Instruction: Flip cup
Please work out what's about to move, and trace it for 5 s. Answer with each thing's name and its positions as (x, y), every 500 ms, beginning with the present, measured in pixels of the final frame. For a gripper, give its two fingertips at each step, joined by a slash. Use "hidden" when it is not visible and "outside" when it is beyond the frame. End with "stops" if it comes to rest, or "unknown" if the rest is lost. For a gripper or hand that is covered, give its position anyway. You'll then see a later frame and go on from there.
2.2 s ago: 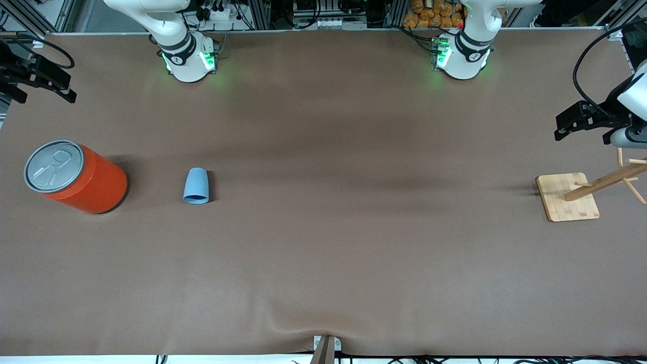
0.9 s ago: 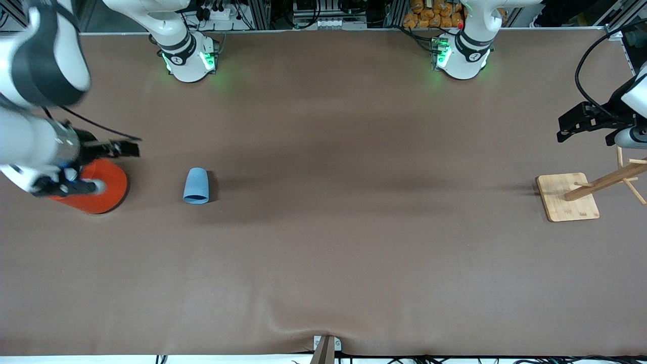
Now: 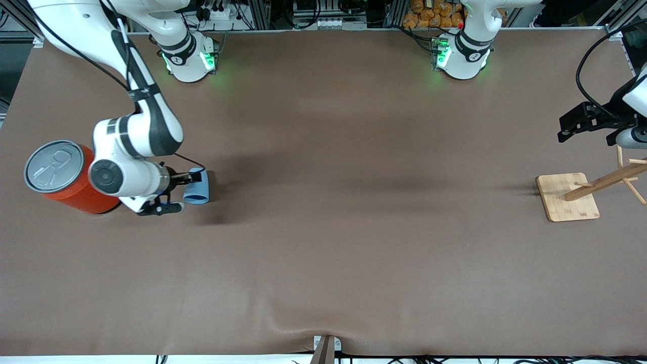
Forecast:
blue cup: (196, 186) (196, 186) (197, 187) (201, 191) (251, 194) (322, 196) (346, 185) (349, 177) stops
robot's left gripper: (561, 139)/(606, 142) (561, 139)/(606, 142) (561, 139)/(606, 142) (561, 139)/(606, 142) (561, 139)/(606, 142) (562, 139)/(607, 142) (562, 140)/(607, 142) (562, 140)/(607, 142) (556, 139)/(599, 142) (557, 136)/(596, 139) (539, 152)/(570, 153)
robot's right gripper: (169, 182)/(196, 179) (183, 179)/(209, 173) (182, 184)/(207, 177) (187, 186)/(207, 181) (226, 206)/(246, 196) (317, 206)/(330, 188) (339, 195)/(340, 175) (343, 188)/(343, 169) (347, 183)/(350, 165) stops

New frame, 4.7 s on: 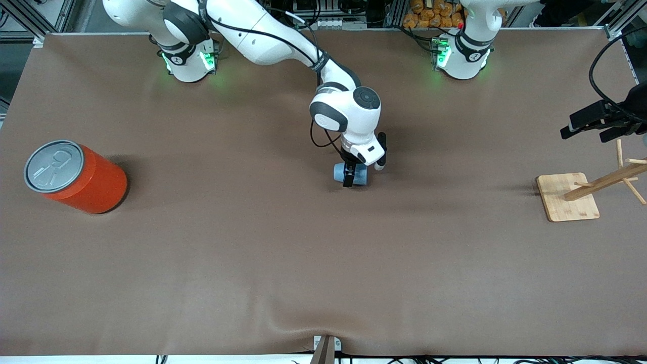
blue cup: (351, 173) (351, 176) (351, 178) (351, 179) (351, 179) (351, 179) (351, 179) (348, 178) (357, 181) (384, 195) (437, 216)
robot's left gripper: (563, 136)/(599, 139) (507, 165)/(535, 166) (431, 181)/(453, 183) (393, 183)/(412, 181) (352, 195)/(370, 189) (346, 188)/(364, 182) (344, 191)/(361, 184) (339, 186)/(350, 182) (348, 185)/(349, 184) (377, 199)/(379, 199) (430, 219)/(432, 219)
robot's right gripper: (345, 186)/(347, 164) (347, 187)/(350, 165) (340, 171)/(345, 148) (269, 205)/(290, 179) (157, 239)/(191, 217) (78, 210)/(118, 198) (46, 148)/(85, 148) (50, 123)/(87, 126) (28, 123)/(67, 129) (30, 119)/(70, 125) (31, 119)/(71, 125)

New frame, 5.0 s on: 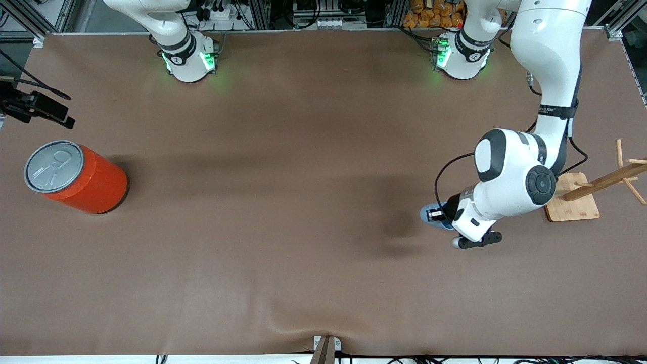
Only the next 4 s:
blue cup: (437, 215) (452, 220) (468, 224) (475, 220) stops
robot's left gripper: (428, 219)/(430, 219) (448, 228)/(450, 228) (457, 228)/(459, 227) (472, 228)/(486, 225) (497, 209)/(530, 206) (530, 173)/(569, 173) (546, 146)/(588, 148) (555, 122)/(600, 126) (557, 119)/(603, 123)

